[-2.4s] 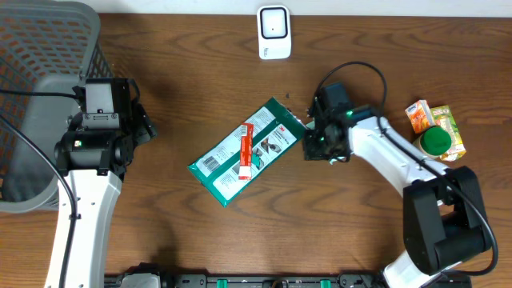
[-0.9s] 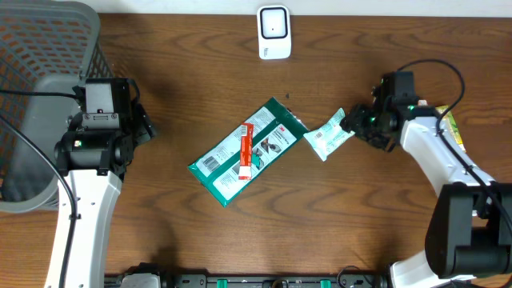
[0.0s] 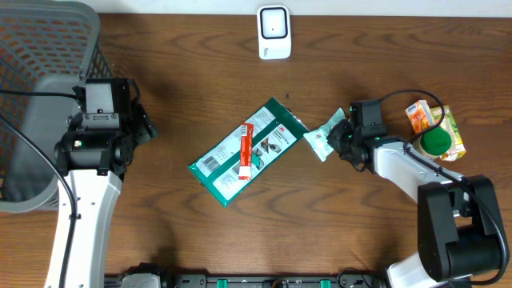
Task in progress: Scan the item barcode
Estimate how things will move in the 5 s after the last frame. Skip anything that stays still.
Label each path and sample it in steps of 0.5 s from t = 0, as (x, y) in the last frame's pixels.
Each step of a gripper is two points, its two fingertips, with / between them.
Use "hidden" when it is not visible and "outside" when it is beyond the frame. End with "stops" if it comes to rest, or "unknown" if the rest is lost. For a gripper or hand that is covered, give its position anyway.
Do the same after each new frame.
mint green wipes packet: (329, 134) (330, 137) (326, 147) (320, 162) (319, 166) (321, 162) (324, 158) (324, 128) (320, 82) (317, 36) (300, 8)
robot's right gripper: (332, 137)/(336, 141) (335, 138)/(335, 138) (331, 148)/(331, 148) (319, 160)/(319, 160) (328, 166)/(328, 166) (331, 157)/(331, 157) (331, 156)/(331, 156) (330, 152)/(330, 152) (334, 126)/(334, 126) (332, 27)/(332, 27) outside

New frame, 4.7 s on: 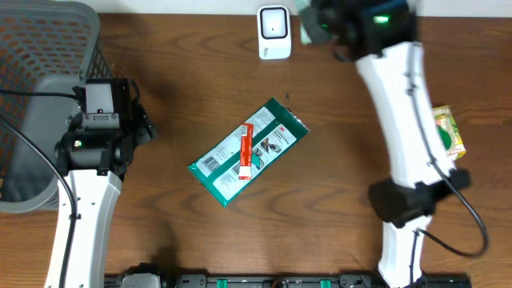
mint green wipes packet: (315, 18) (290, 1) (279, 4) (274, 8) (301, 29) (328, 49) (352, 75) (373, 110) (391, 138) (397, 139) (402, 140)
robot's right gripper: (314, 6)/(314, 6) outside (276, 3)/(276, 3) (269, 8)/(269, 8) (266, 15)/(266, 15) (296, 25)/(296, 25) (369, 77)/(369, 77) (389, 123)/(389, 123) (391, 134)/(399, 134) (377, 128)/(414, 128) (359, 117)/(383, 121)

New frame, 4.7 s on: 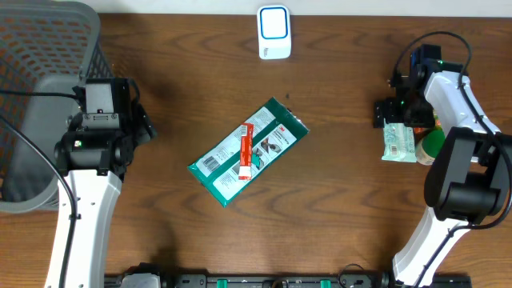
mint green wipes packet: (399, 139) (403, 141) (408, 143) stops
jar with green lid: (433, 146) (437, 148) (441, 149) (444, 150) stops
robot's right gripper: (376, 124)/(409, 125) (360, 119)/(380, 122) (372, 140)/(394, 141) (343, 122)/(372, 128) (286, 132)/(300, 135) (229, 128)/(262, 125) (241, 157)/(252, 157) (244, 162)/(251, 162) (244, 161)/(250, 161) (246, 163)/(246, 163) (260, 144)/(260, 144)

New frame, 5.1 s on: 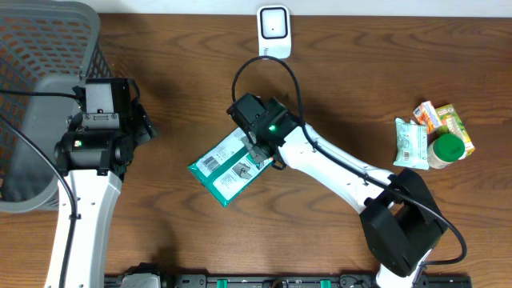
red stick sachet: hidden (272, 113) (256, 127) (252, 132) hidden hidden hidden (248, 146) (249, 146) (268, 106) (292, 57)
robot's right gripper: (266, 139)/(266, 139) (287, 126)/(287, 126) (272, 140)/(272, 140) (263, 148)/(263, 148) (264, 147)/(264, 147) (252, 157)/(263, 152) (243, 151)/(262, 142) (253, 149)/(267, 145) (250, 163)/(263, 159) (259, 157)/(259, 157) (284, 81)/(284, 81)

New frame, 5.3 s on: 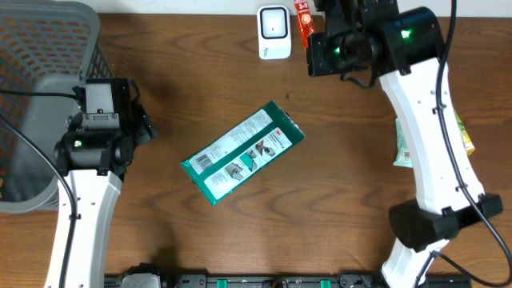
red stick sachet: (306, 28) (291, 16) (281, 12) (277, 24) (288, 28) (309, 30) (345, 73) (381, 123) (398, 136) (407, 136) (409, 138)
robot's right gripper: (312, 59)/(312, 59) (291, 46)/(291, 46) (285, 40)/(285, 40) (282, 51)/(282, 51) (283, 56)/(283, 56) (328, 59)/(328, 59) (348, 102)/(348, 102) (388, 144)/(388, 144) (401, 156)/(401, 156) (416, 151)/(417, 151) (408, 149)/(444, 155)

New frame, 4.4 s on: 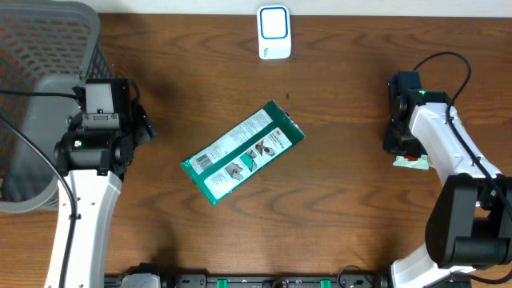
red stick sachet: (406, 136) (408, 138) (410, 140) (409, 146) stops
large green 3M package: (243, 153) (243, 153) (243, 153) (243, 153) (243, 153) (243, 153) (250, 154) (262, 157) (273, 159) stops
robot's right gripper: (412, 152)/(414, 152) (409, 149)/(443, 154) (413, 150)/(438, 154) (410, 150)/(439, 155) (366, 135)/(396, 144) (286, 128)/(314, 134) (237, 150)/(264, 158) (234, 156)/(255, 161) (287, 162)/(315, 164) (279, 157)/(311, 173) (263, 152)/(293, 171)

